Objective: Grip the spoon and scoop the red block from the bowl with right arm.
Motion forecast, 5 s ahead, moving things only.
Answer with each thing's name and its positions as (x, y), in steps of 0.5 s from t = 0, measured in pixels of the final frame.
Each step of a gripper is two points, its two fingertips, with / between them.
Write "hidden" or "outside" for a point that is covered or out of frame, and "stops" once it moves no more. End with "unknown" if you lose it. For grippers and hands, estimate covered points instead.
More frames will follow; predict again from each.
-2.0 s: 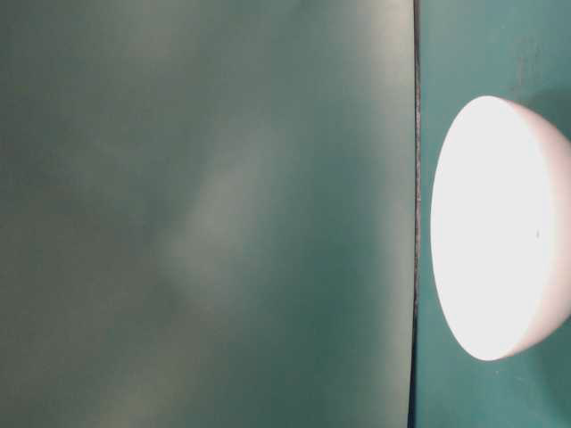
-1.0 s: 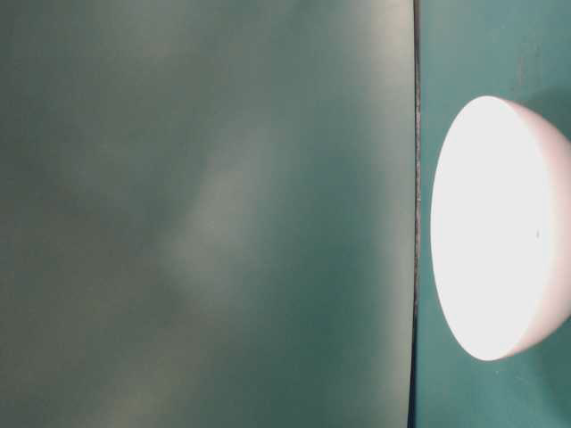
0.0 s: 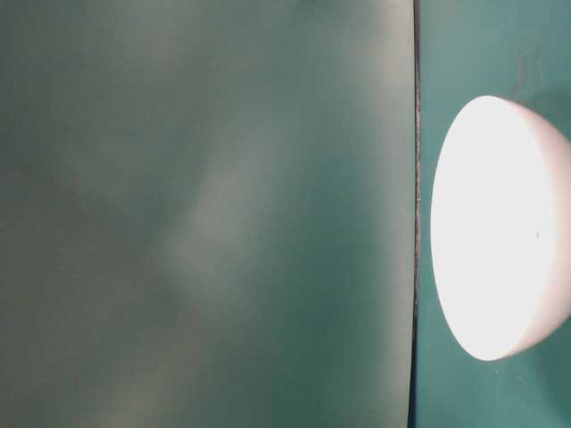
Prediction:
red plastic spoon: hidden hidden hidden hidden hidden hidden (512, 14) (402, 17) (205, 70) (187, 103) (297, 114)

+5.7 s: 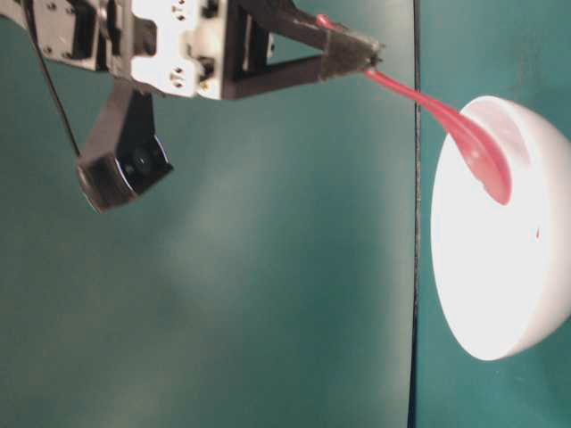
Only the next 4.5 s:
red plastic spoon: (453, 130) (469, 160) (486, 190) (495, 208) (495, 211) (495, 214) (465, 208) (366, 192) (258, 183) (186, 183)
small red block: (544, 234) (539, 256) (533, 279) (529, 292) (527, 291) (525, 290) (487, 279) (373, 254) (258, 240) (185, 240)
black robot gripper: (374, 61)/(381, 49) (398, 92)/(404, 82) (423, 124)/(427, 115) (438, 145)/(442, 136) (441, 149)/(445, 140) (444, 153)/(448, 144) (419, 141)/(425, 131) (330, 108)/(339, 98) (225, 90)/(237, 83) (143, 86)/(161, 82)

